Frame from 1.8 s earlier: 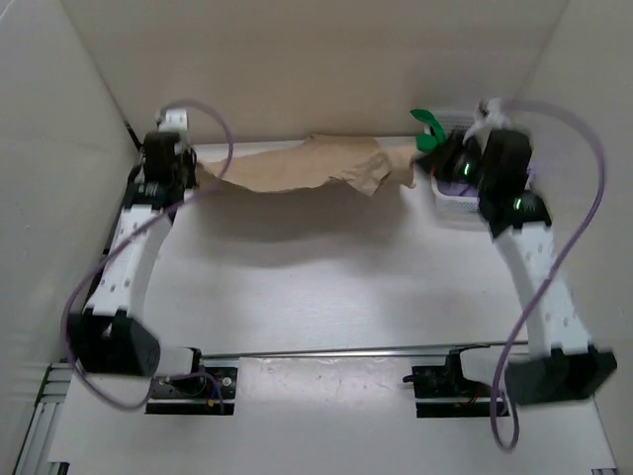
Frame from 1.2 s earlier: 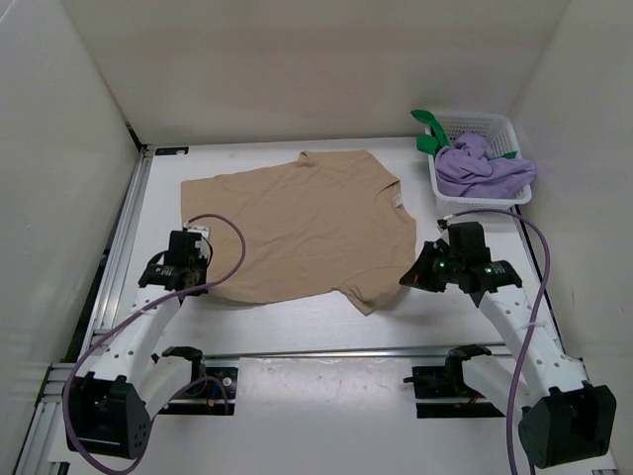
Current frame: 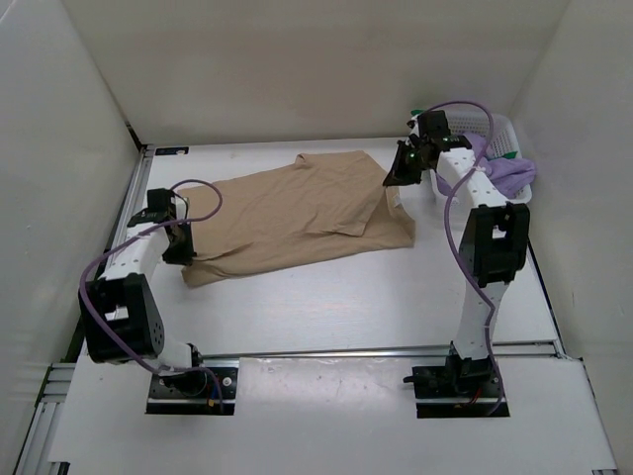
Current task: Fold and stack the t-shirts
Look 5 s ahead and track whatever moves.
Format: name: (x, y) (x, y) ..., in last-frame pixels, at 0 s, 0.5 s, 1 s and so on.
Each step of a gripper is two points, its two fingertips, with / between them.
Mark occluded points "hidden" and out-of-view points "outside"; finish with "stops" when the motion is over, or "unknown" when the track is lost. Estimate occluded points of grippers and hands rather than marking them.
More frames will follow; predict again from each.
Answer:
tan t-shirt: (301, 216) (299, 215) (298, 215) (297, 215) (296, 215) (288, 219) (284, 220) stops
robot's left gripper: (188, 263)/(190, 263) (189, 257)/(192, 257) (150, 232)/(170, 228) (171, 286)/(194, 281) (188, 278)/(192, 277) (177, 278)/(179, 277) (176, 283)/(178, 282) stops
robot's right gripper: (386, 182)/(386, 182) (386, 171)/(386, 171) (380, 154)/(392, 160) (390, 220)/(411, 229) (399, 226)/(412, 232) (402, 237)/(417, 245) (382, 241)/(400, 249) (405, 238)/(422, 247) (407, 231)/(427, 240) (384, 236)/(409, 245) (389, 240)/(397, 243)

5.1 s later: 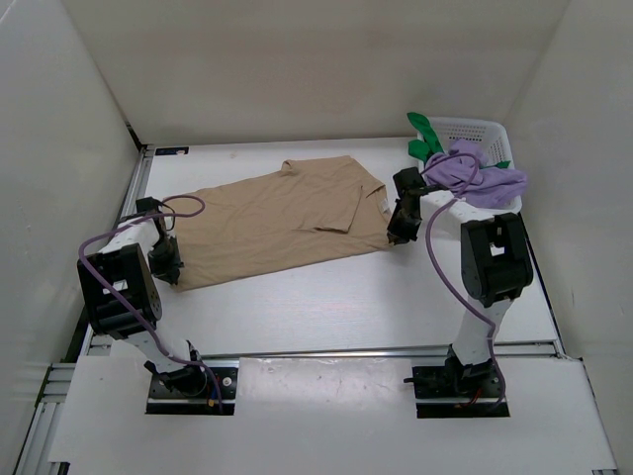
tan t-shirt: (283, 222) (283, 235) (283, 268) (283, 274) stops
robot's left gripper: (174, 283)/(175, 283) (163, 288)/(165, 287) (151, 317)/(154, 317) (154, 269)/(183, 271) (330, 273)/(342, 292) (351, 285)/(360, 301) (347, 265)/(358, 279) (353, 298)/(364, 317) (352, 294)/(359, 306) (353, 296)/(353, 297) (322, 263)/(323, 264)
robot's right gripper: (392, 241)/(394, 242) (399, 253)/(399, 253) (404, 324)/(404, 324) (403, 329)/(403, 329) (397, 329)/(397, 329) (393, 329)/(393, 329) (406, 327)/(406, 327) stops

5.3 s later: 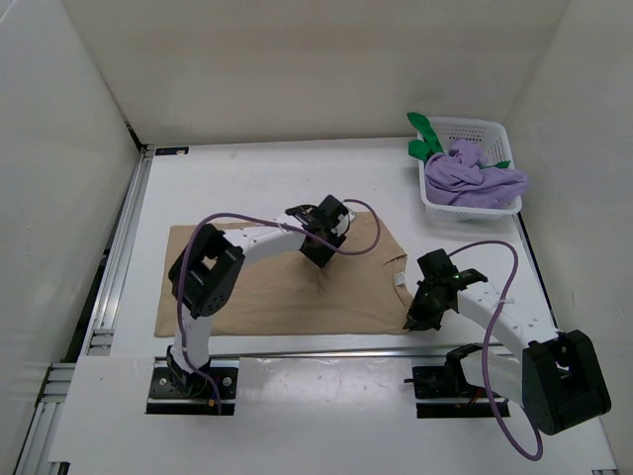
tan t-shirt: (284, 275) (284, 276) (284, 276) (285, 280) (287, 288) (289, 293) (289, 293) (289, 293) (289, 294) (291, 297) (294, 301)
robot's left gripper: (304, 249)/(320, 262) (178, 307)/(207, 312) (140, 329)/(171, 317) (161, 334)/(176, 325) (163, 342)/(165, 339) (131, 317)/(161, 299) (146, 257)/(173, 245) (162, 251)/(188, 241) (176, 247)/(178, 246) (179, 253)/(180, 252) (179, 281)/(181, 281)
robot's right gripper: (407, 327)/(407, 327) (408, 326)/(408, 326) (409, 320)/(409, 320) (409, 320)/(409, 320) (417, 329)/(418, 330) (398, 278)/(422, 287) (314, 207)/(335, 209) (288, 222)/(307, 222) (297, 227)/(308, 227) (307, 226)/(307, 226) (335, 279)/(339, 278)

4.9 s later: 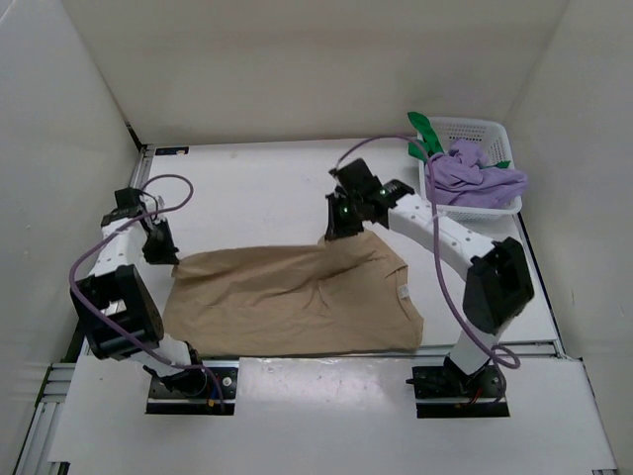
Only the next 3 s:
tan t-shirt: (293, 299) (300, 311) (300, 311) (300, 311) (297, 303) (294, 295) (293, 290)
robot's left gripper: (176, 263)/(177, 262) (180, 296)/(181, 296) (182, 297)/(183, 297) (183, 297)/(184, 297) (179, 284)/(180, 284) (182, 249)/(183, 249) (169, 234)/(171, 234)
robot's right gripper: (326, 238)/(327, 238) (358, 315)/(366, 314) (314, 241)/(330, 238) (321, 257)/(328, 255) (330, 252)/(330, 252) (375, 199)/(375, 199) (379, 198)/(379, 198)

